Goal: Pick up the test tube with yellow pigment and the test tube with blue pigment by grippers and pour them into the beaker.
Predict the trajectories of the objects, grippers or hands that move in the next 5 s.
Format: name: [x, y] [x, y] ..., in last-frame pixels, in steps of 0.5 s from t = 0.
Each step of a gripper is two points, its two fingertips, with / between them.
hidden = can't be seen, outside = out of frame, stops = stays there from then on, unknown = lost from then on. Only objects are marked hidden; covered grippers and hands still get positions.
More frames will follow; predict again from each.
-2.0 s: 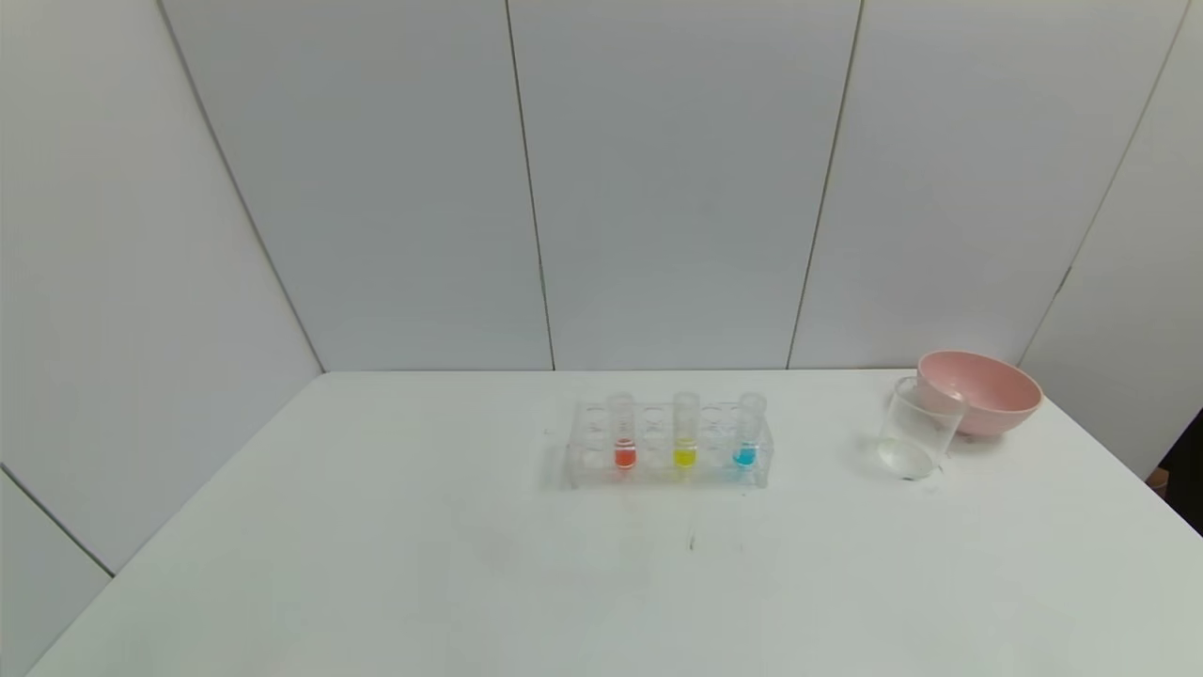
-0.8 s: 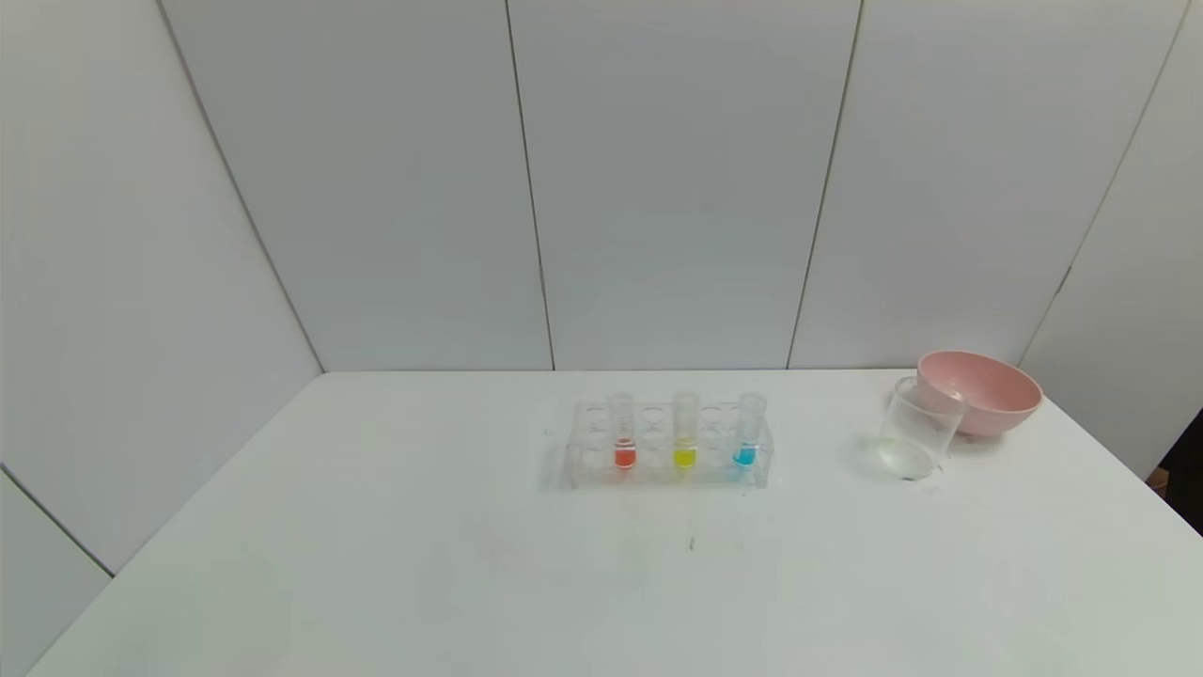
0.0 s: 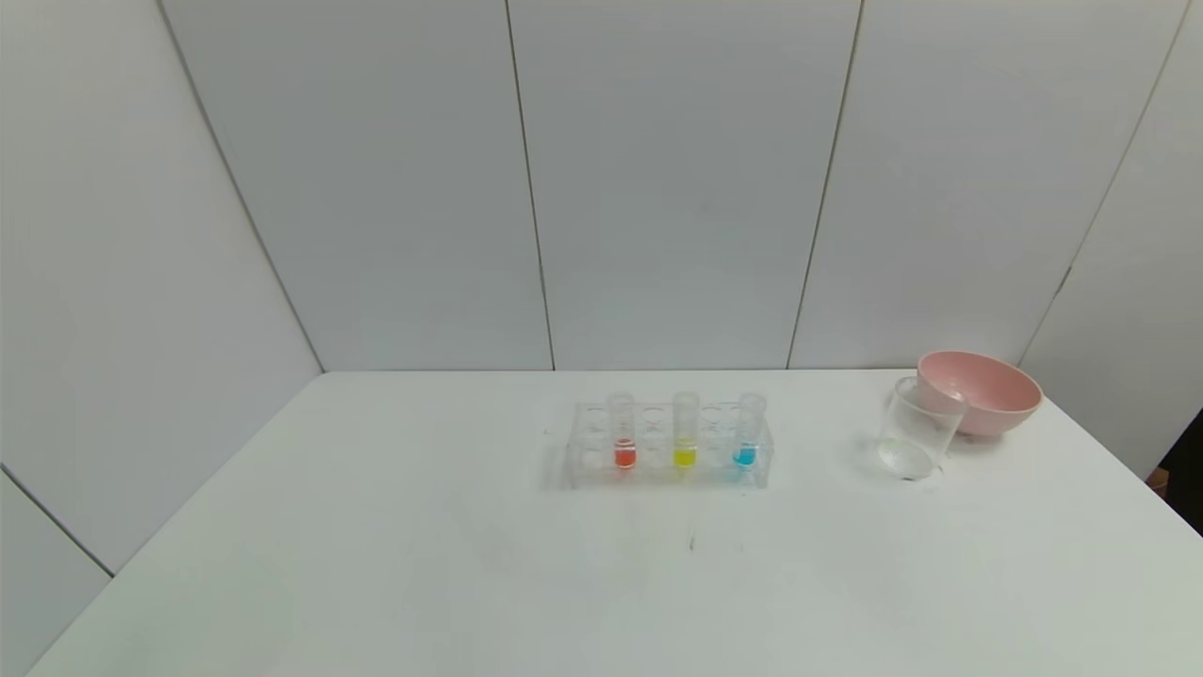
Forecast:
robot's right gripper: outside [1043, 406]/[1153, 405] [863, 378]/[969, 375] [691, 407]/[790, 400] [656, 421]/[747, 416] [648, 411]/[731, 408] [650, 394]/[728, 394] [645, 392]/[719, 391] [670, 396]/[697, 395] [674, 387]/[699, 386] [679, 333]/[708, 332]

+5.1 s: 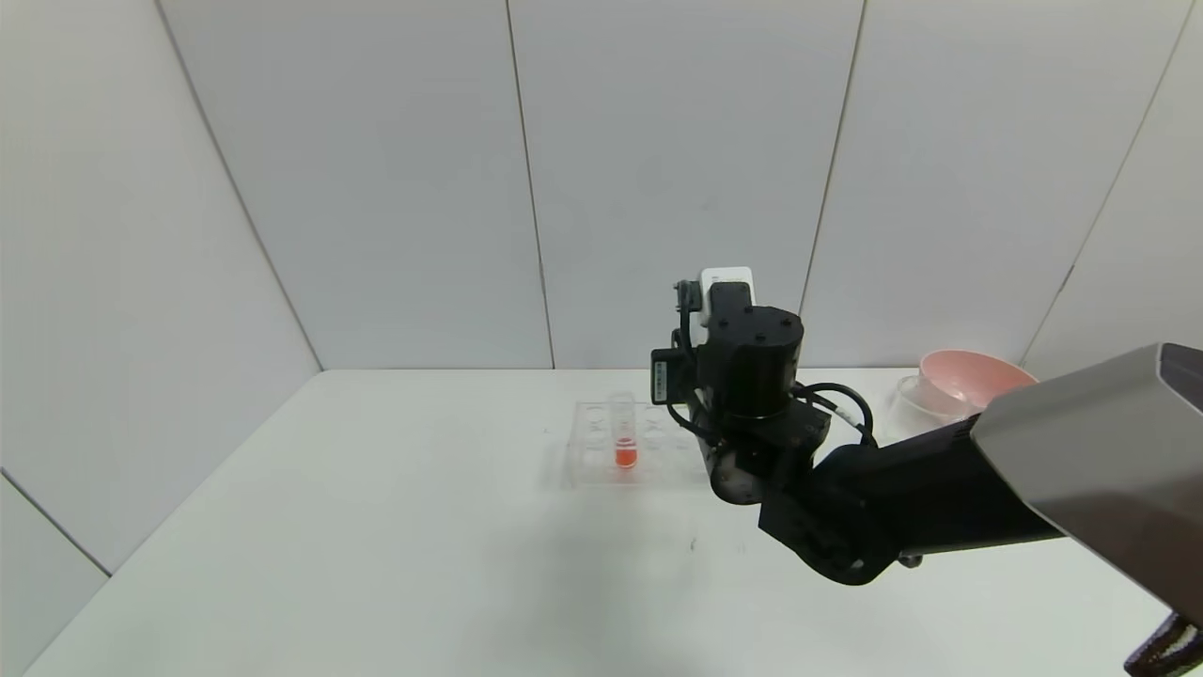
test tube with yellow pigment: hidden [733, 371] [868, 380] [1023, 397] [1060, 381] [1046, 366] [1039, 367] [1034, 366] [1029, 370] stops
robot's right gripper: [678, 330]/[708, 329] [684, 334]/[713, 330] [828, 346]/[852, 338] [989, 376]/[1007, 365] [1014, 356]/[1030, 344] [990, 348]/[1003, 336] [998, 356]/[1009, 340] [979, 364]/[989, 347] [982, 373]/[990, 353] [974, 387]/[981, 365] [976, 393]/[982, 370]

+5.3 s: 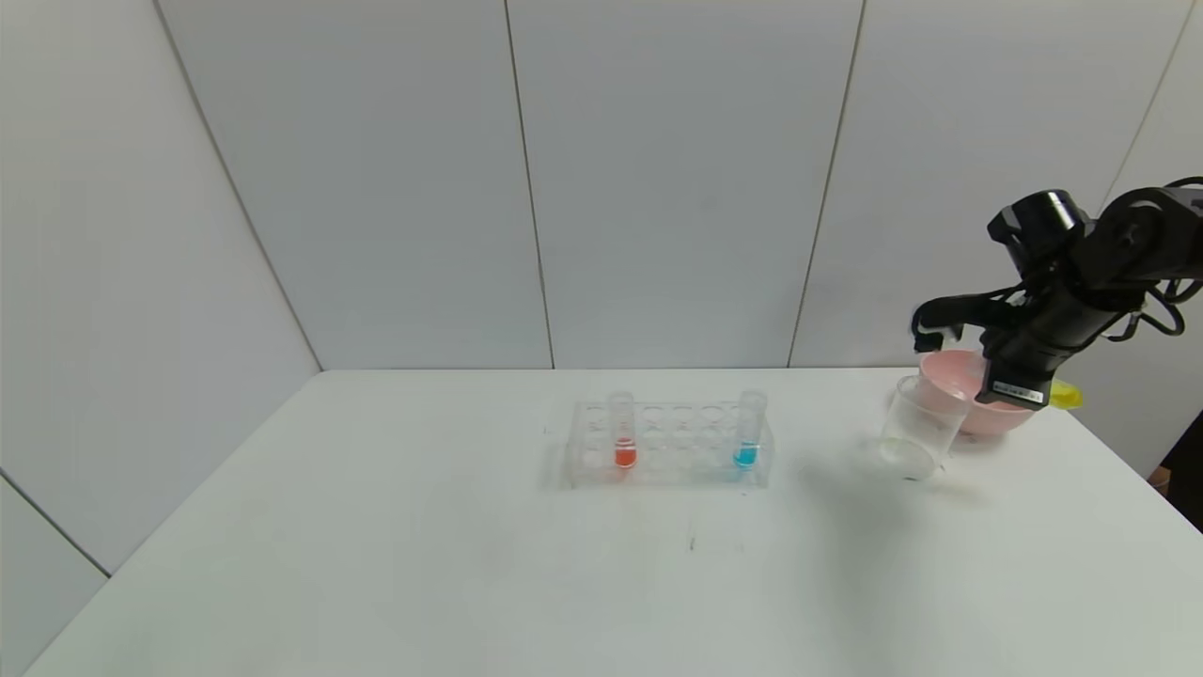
test tube with yellow pigment: [1026, 382] [1038, 379] [1044, 376] [1040, 371] [1037, 366] [1039, 359] [1046, 354] [1056, 344] [1064, 330] [1070, 316] [1077, 301]
robot's right gripper: [982, 395]/[987, 371] [996, 394]/[999, 370] [1003, 390]/[1005, 365] [1002, 385]/[1003, 360] [998, 381]/[999, 355] [1002, 378]/[1001, 352] [1009, 377]/[1006, 350] [1021, 368]/[1019, 341] [938, 292]/[956, 276] [971, 233]/[995, 230] [1060, 261]/[1088, 260]

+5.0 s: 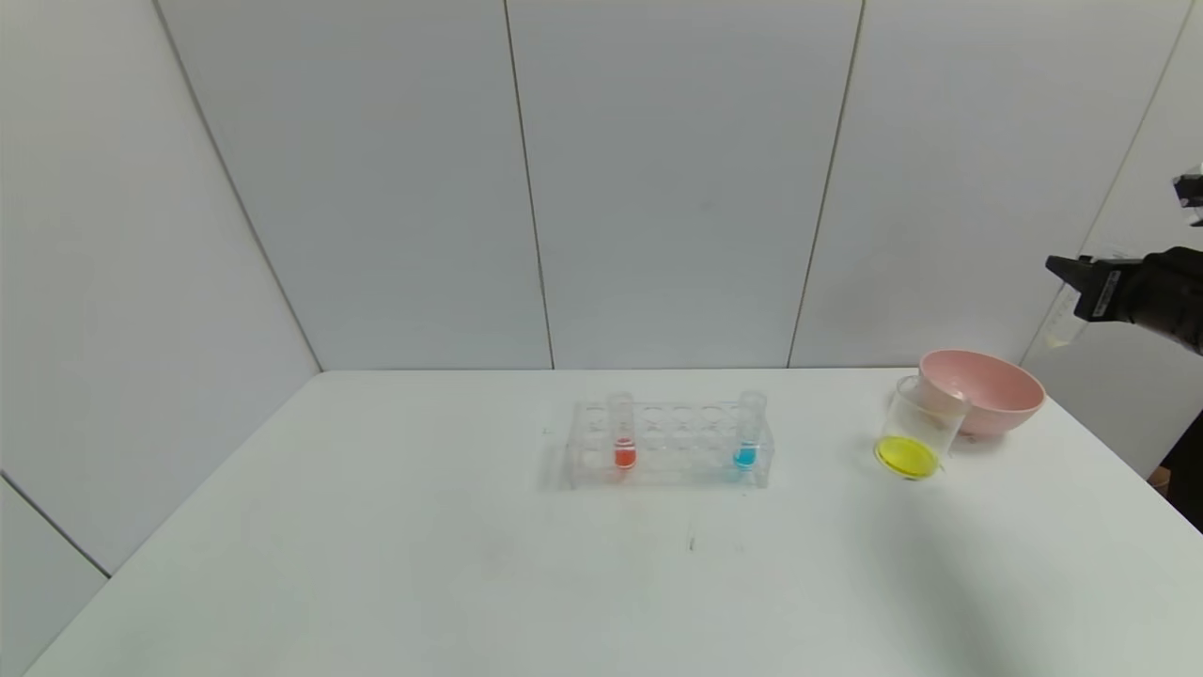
test tube with yellow pigment: [1077, 301] [1051, 331] [1000, 337] [992, 358] [983, 380] [977, 395] stops
robot's right gripper: [1060, 261]/[1088, 260] [1033, 294]/[1059, 294] [983, 301]/[1006, 300] [959, 317]/[997, 317] [935, 298]/[990, 296] [902, 300]/[965, 300] [891, 356]/[971, 354] [872, 427]/[971, 431] [779, 478]/[882, 485] [706, 489]/[800, 479] [711, 445]/[795, 435]

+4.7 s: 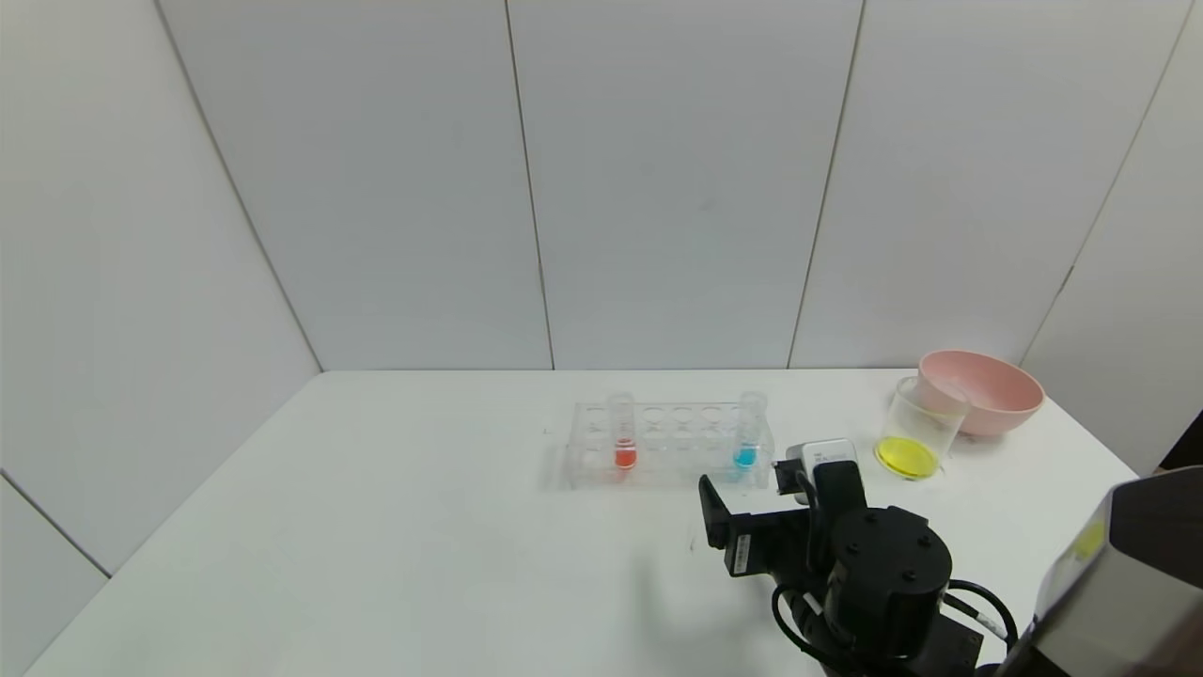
test tube with blue pigment: [748, 434] [748, 434] [748, 434] [748, 434] [749, 432] [757, 411] [770, 389] [810, 390] [919, 393] [1023, 390] [1033, 383]
robot's right gripper: [706, 478]/[796, 468] [709, 430]/[791, 421] [702, 414]/[779, 405] [723, 409]/[772, 404] [739, 409]/[759, 407] [747, 384]/[769, 383] [756, 356]/[778, 355] [784, 353]/[805, 348] [922, 369]/[935, 362] [1025, 358]/[1036, 349] [1025, 361]/[1034, 351]

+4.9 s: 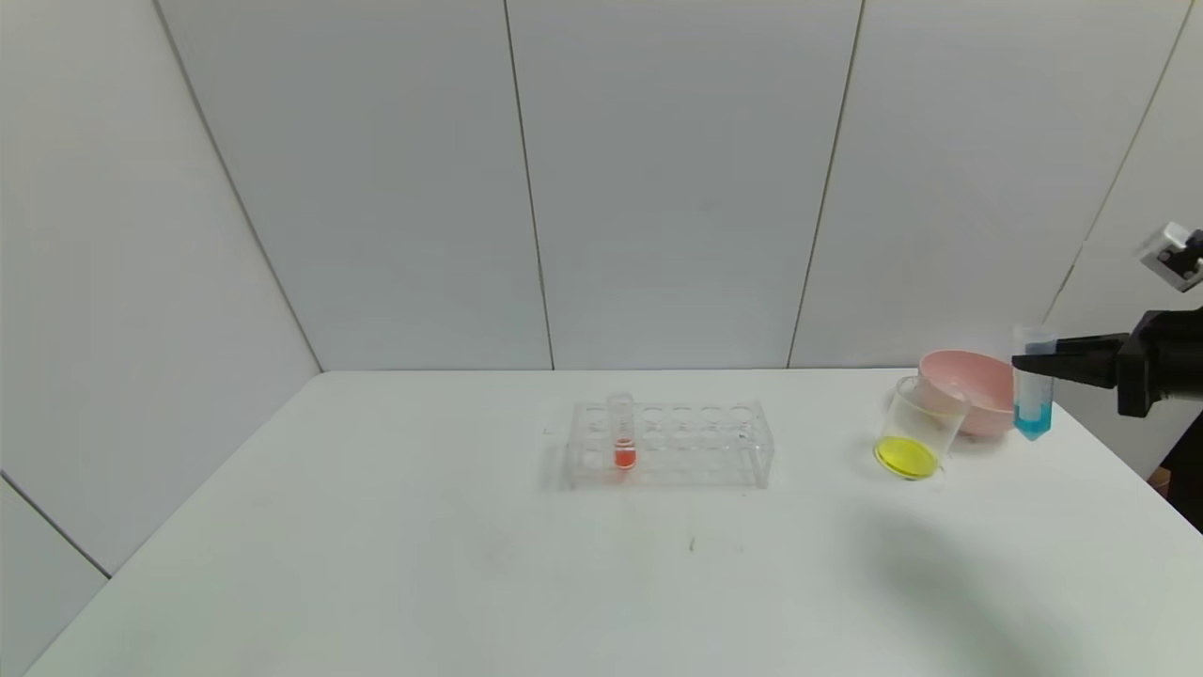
test tube with blue pigment: [1034, 384] [1032, 382] [1037, 377] [1020, 381] [1013, 385] [1017, 387] [1021, 389] [1023, 386] [1027, 372] [1035, 353] [1055, 325]
robot's right gripper: [1028, 357]/[1037, 347] [1018, 355]/[1026, 345] [1018, 352]/[1025, 340] [995, 367]/[1001, 353] [982, 381]/[989, 366] [976, 391]/[981, 375] [987, 390]/[992, 372] [988, 388]/[991, 368] [988, 375]/[990, 355] [999, 362]/[997, 341] [1015, 334]/[1009, 312]

